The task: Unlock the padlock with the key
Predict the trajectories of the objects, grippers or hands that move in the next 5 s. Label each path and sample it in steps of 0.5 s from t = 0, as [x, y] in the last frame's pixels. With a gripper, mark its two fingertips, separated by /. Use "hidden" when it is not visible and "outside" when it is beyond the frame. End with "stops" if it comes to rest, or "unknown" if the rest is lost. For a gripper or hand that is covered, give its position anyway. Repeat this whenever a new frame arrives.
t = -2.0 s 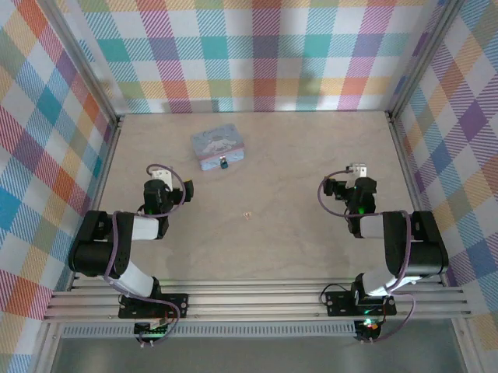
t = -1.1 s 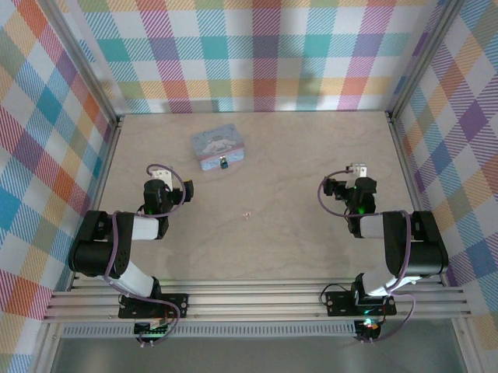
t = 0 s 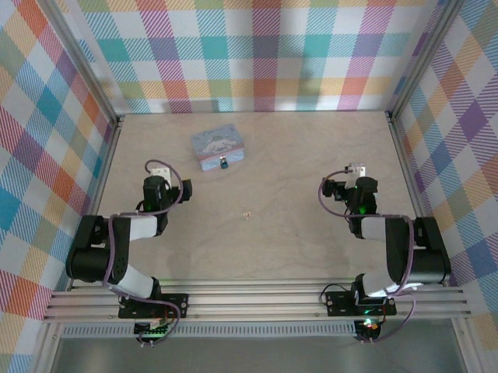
light blue tin box: [218, 147] [218, 147] [218, 147] [212, 157] [200, 175] [199, 178] [199, 177] [220, 175] [259, 175] [281, 179] [285, 183]
small teal padlock: [224, 163] [224, 163] [224, 163] [223, 171] [216, 186] [214, 189] [215, 188] [230, 190] [261, 193] [277, 197] [279, 201]
robot's left gripper: [158, 183]/[184, 181] [159, 156]/[181, 149] [188, 160]/[197, 153] [193, 172]/[199, 168] [180, 200]/[187, 195] [170, 204]/[180, 194] [178, 203]/[185, 197] [190, 192]/[198, 187] [229, 183]/[237, 180] [241, 178]/[254, 174] [234, 178]/[250, 177]
robot's right gripper: [329, 177]/[354, 177] [329, 153]/[354, 159] [311, 158]/[334, 164] [292, 160]/[315, 164] [256, 166]/[278, 166] [217, 166]/[235, 162] [212, 164]/[225, 161] [233, 169]/[246, 165] [273, 175]/[288, 175] [286, 186]/[306, 188] [288, 187]/[309, 191]

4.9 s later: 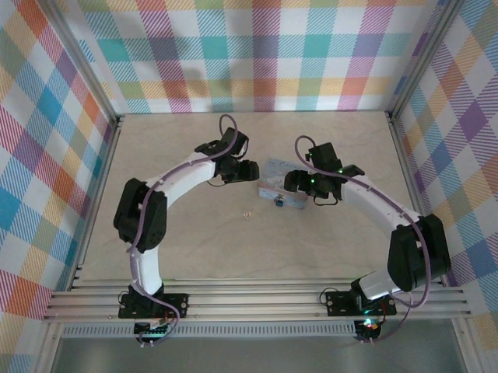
small keys on a ring: [247, 215] [247, 215] [247, 215] [247, 215] hidden hidden hidden hidden [255, 208] [258, 206] [263, 198]
robot's left gripper: [239, 177]/[254, 176] [229, 205]/[240, 205] [243, 211]/[250, 212] [241, 214]/[249, 215] [246, 215]/[247, 215] [246, 209]/[246, 209] [248, 201]/[248, 201] [253, 204]/[253, 204] [253, 205]/[253, 205] [250, 205]/[253, 204] [236, 198]/[245, 200]
robot's right gripper: [289, 185]/[309, 189] [288, 213]/[304, 217] [285, 209]/[294, 211] [281, 198]/[290, 199] [287, 204]/[295, 207] [279, 211]/[288, 215] [265, 205]/[273, 210] [259, 203]/[265, 207] [258, 208]/[259, 209] [259, 204]/[260, 204] [266, 193]/[266, 193]

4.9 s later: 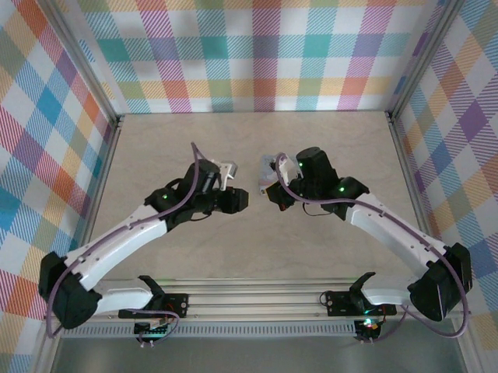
small keys on a ring: [264, 195] [262, 208] [263, 205] [263, 203] stops
robot's left gripper: [238, 197]/[247, 198] [245, 196]/[248, 198] [255, 198]/[256, 200] [262, 203]/[262, 204] [261, 202]/[263, 205] [265, 204]/[265, 204] [260, 202]/[260, 202] [261, 199]/[261, 199] [261, 202]/[261, 202] stops
robot's right gripper: [266, 191]/[266, 191] [267, 205]/[267, 204] [268, 198]/[268, 197] [267, 198]/[267, 198] [267, 199]/[267, 199] [268, 200]/[268, 200] [266, 193]/[273, 189] [260, 189]/[262, 189] stops

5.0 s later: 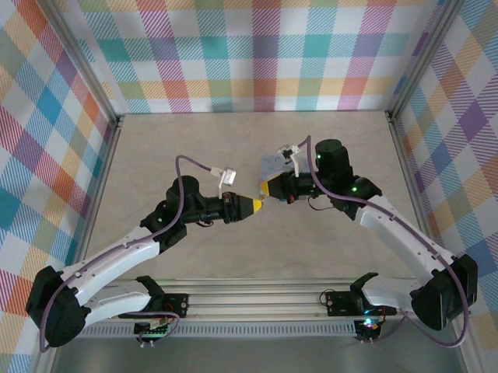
small keys on a ring: [262, 200] [262, 199] [262, 199] [262, 199] [260, 200] [249, 207] [242, 219] [242, 220] stops
robot's left gripper: [257, 202]/[261, 204] [259, 199]/[261, 200] [256, 198]/[260, 199] [259, 198]/[261, 199] [259, 199]/[259, 199] [245, 211]/[245, 211] [240, 221]/[240, 221] [240, 222]/[240, 222] stops
robot's right gripper: [261, 187]/[261, 187] [259, 190]/[259, 190] [259, 189]/[260, 189] [259, 188]/[259, 187] [258, 187]/[259, 187] [272, 202]/[284, 201] [283, 208]/[299, 208] [280, 198]/[296, 198] [275, 197]/[290, 196] [278, 196]/[288, 195] [279, 195]/[284, 195]

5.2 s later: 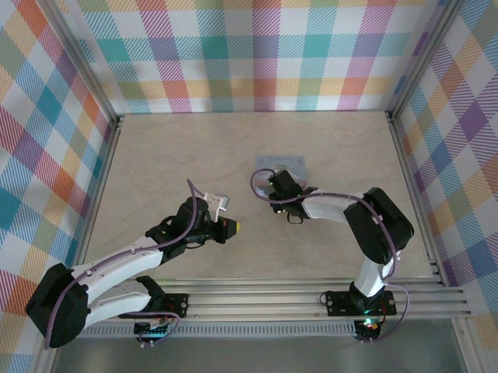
light blue tin box: [282, 177] [279, 183] [276, 190] [275, 194] stops
small keys on a ring: [240, 224] [247, 224] [253, 225] [260, 224] [265, 220] [267, 218] [269, 218] [270, 218] [269, 217] stops
robot's left gripper: [238, 225]/[238, 225] [238, 229]/[238, 229] [248, 226]/[248, 226] [258, 226]/[258, 226] [263, 223]/[263, 223] [266, 220]/[266, 220] [267, 219]/[267, 219] [267, 221]/[267, 221] [267, 218]/[267, 218] stops
robot's right gripper: [276, 199]/[281, 198] [274, 210]/[279, 210] [273, 213]/[278, 214] [270, 211]/[275, 212] [271, 211]/[276, 213] [269, 212]/[274, 213] [270, 211]/[274, 213] stops

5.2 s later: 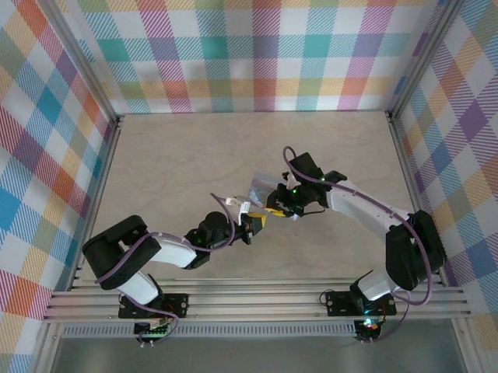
light blue tin box: [276, 197] [279, 198] [279, 198] [279, 197] [280, 196] [279, 196] [278, 197] [286, 190] stops
small teal padlock: [271, 210] [273, 212] [274, 212] [274, 212] [275, 211] [275, 212] [275, 214] hidden hidden [286, 211] hidden
small keys on a ring: [266, 215] [270, 217] [270, 216] [269, 216] [272, 215] [272, 216] [269, 218] [252, 225] [233, 220] [230, 214] [252, 205]
robot's left gripper: [264, 217]/[265, 217] [268, 219]/[268, 219] [267, 218]/[267, 218] [267, 218]/[267, 218] [268, 217]/[268, 217] [270, 219]/[270, 219] [267, 220]/[267, 220] [250, 227]/[250, 227] [229, 223]/[229, 223] [226, 214]/[226, 214] [252, 209]/[252, 209]
robot's right gripper: [267, 208]/[271, 211] [269, 209]/[273, 212] [269, 210]/[273, 213] [269, 210]/[273, 212] [269, 209]/[273, 212] [270, 209]/[274, 211] [270, 211]/[274, 214] [277, 212]/[282, 214] [275, 214]/[287, 216] [278, 201]/[289, 205] [257, 205]/[266, 210]

